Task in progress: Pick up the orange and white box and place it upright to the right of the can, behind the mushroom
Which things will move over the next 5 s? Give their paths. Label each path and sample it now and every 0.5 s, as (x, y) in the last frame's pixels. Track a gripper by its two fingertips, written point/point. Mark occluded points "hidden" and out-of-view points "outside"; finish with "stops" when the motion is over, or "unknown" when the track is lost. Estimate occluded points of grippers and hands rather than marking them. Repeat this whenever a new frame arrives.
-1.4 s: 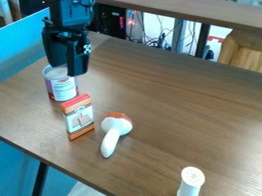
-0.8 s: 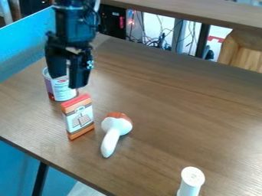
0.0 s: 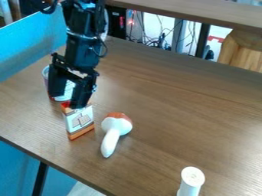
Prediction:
orange and white box: (78, 117) (78, 117) (76, 115) (85, 101) (118, 55) (132, 47) (129, 64) (119, 77) stops
black robot gripper: (56, 95)/(78, 107) (57, 104)/(77, 116) (65, 106)/(76, 113) (74, 92)/(85, 99) (104, 46)/(116, 52) (120, 39)/(131, 44) (119, 56)/(130, 61) (111, 70)/(122, 74) (109, 70)/(124, 76) (105, 57)/(127, 64) (99, 52)/(123, 59)

